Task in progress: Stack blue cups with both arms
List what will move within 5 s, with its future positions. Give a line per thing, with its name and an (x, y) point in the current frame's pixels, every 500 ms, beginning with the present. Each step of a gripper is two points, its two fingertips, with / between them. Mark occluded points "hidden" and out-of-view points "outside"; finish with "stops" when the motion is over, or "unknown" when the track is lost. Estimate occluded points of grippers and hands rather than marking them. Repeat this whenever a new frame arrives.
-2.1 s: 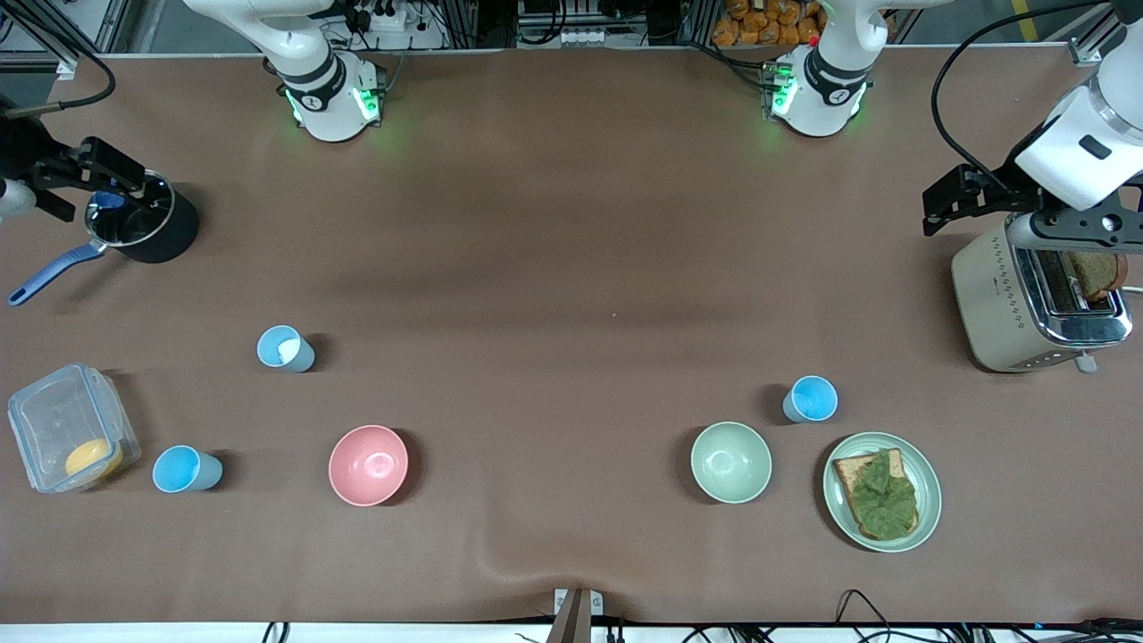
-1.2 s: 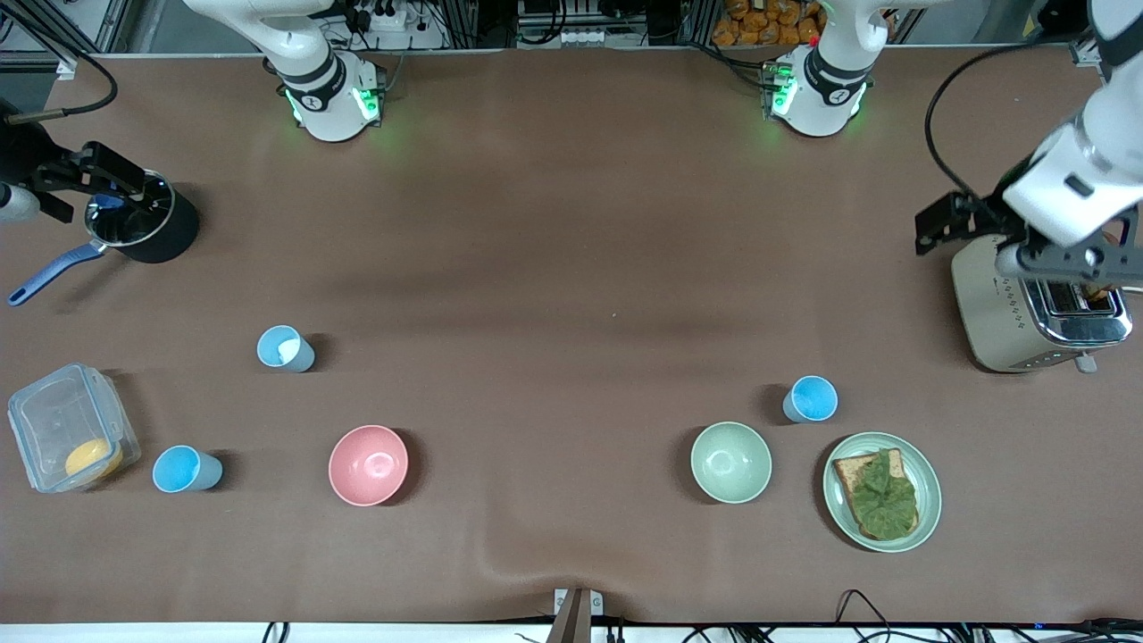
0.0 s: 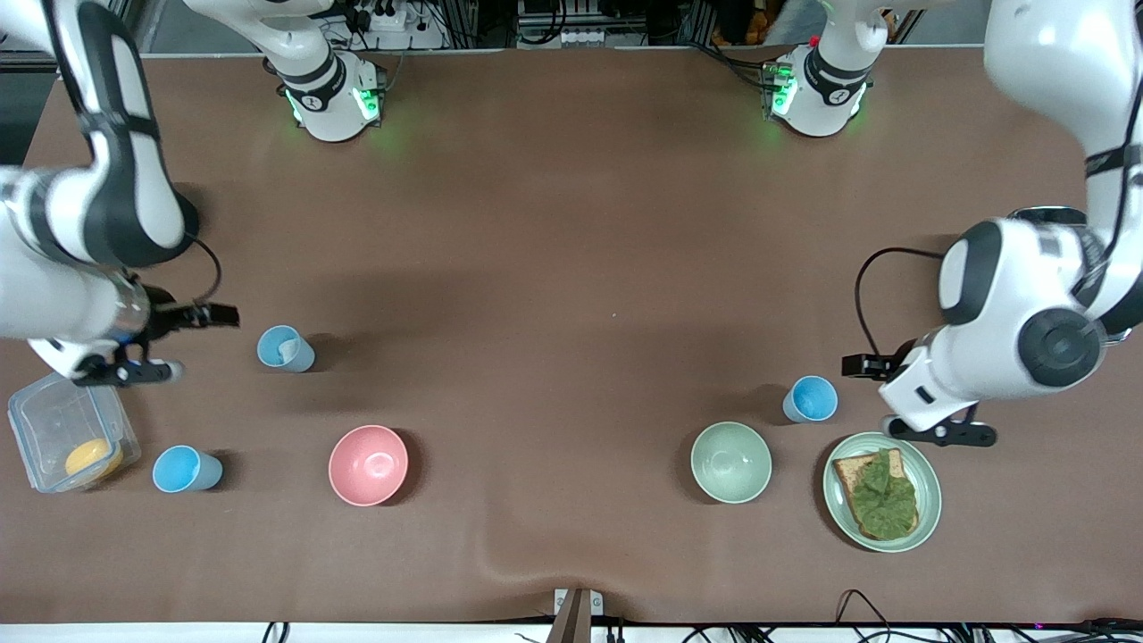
pale blue cup: (286, 348) (286, 348) (295, 349) (306, 350) (352, 344) (444, 329) (536, 314) (578, 308) (571, 306) (563, 305) (561, 306)
bright blue cup: (811, 400) (811, 400) (811, 405) (811, 411) (806, 410) (795, 399) (784, 389) (746, 355) (702, 330) (665, 320) (628, 304)
robot's left gripper: (853, 372)/(913, 376) (822, 378)/(875, 381) (812, 399)/(862, 400) (819, 416)/(841, 414) (827, 417)/(830, 416) (855, 424)/(857, 424) (831, 397)/(834, 397) (756, 351)/(758, 350) (711, 331)/(714, 331) (700, 336)/(703, 335) (701, 339)/(704, 339)
robot's right gripper: (178, 324)/(233, 320) (216, 348)/(265, 346) (241, 346)/(277, 344) (271, 347)/(273, 346) (334, 357)/(336, 356) (457, 330)/(459, 329) (539, 310)/(541, 310) (560, 310)/(562, 310) (547, 303)/(549, 302) (538, 305)/(547, 304) (519, 327)/(564, 324)

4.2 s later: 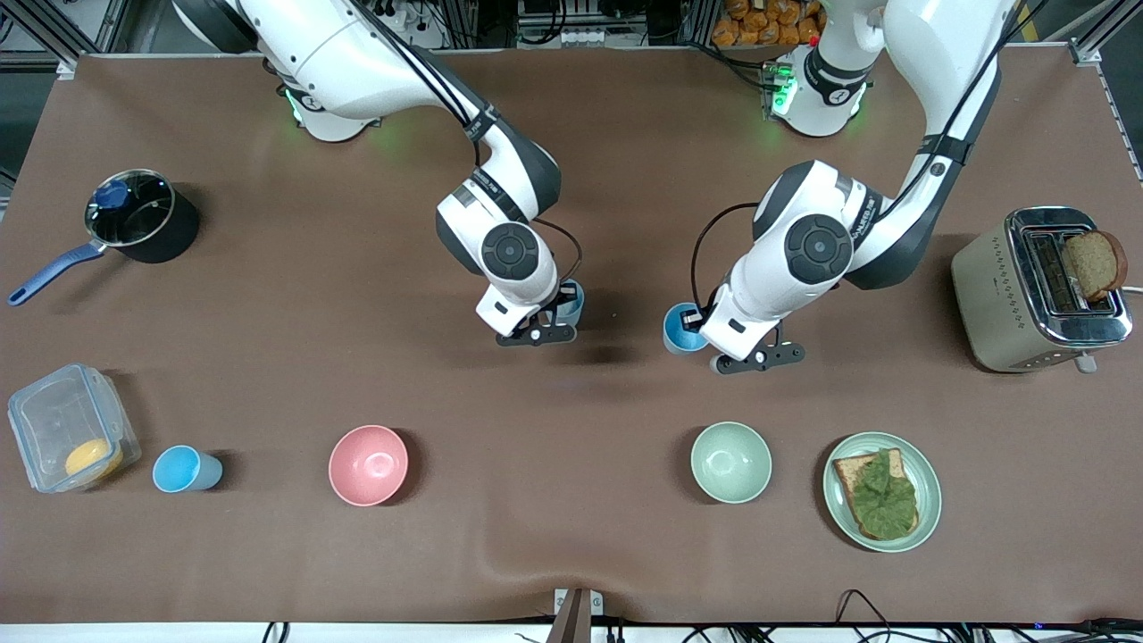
bright blue cup: (686, 329) (649, 313) (612, 298) (575, 282) (563, 286) (556, 293) stops
robot's left gripper: (702, 330)/(705, 329) (708, 342)/(711, 342) (678, 328)/(681, 327) (595, 280)/(597, 280) (575, 277)/(577, 276) (570, 281)/(572, 280) (576, 298)/(578, 297) (573, 300)/(582, 296) (589, 345)/(630, 325) (753, 385)/(806, 363) (899, 310)/(969, 298)
robot's right gripper: (543, 304)/(545, 304) (530, 309)/(553, 307) (484, 328)/(540, 326) (285, 304)/(350, 307) (155, 280)/(224, 286) (77, 275)/(144, 282) (82, 272)/(148, 278) (74, 279)/(142, 281) (79, 279)/(146, 282) (89, 278)/(155, 281) (97, 270)/(166, 270)

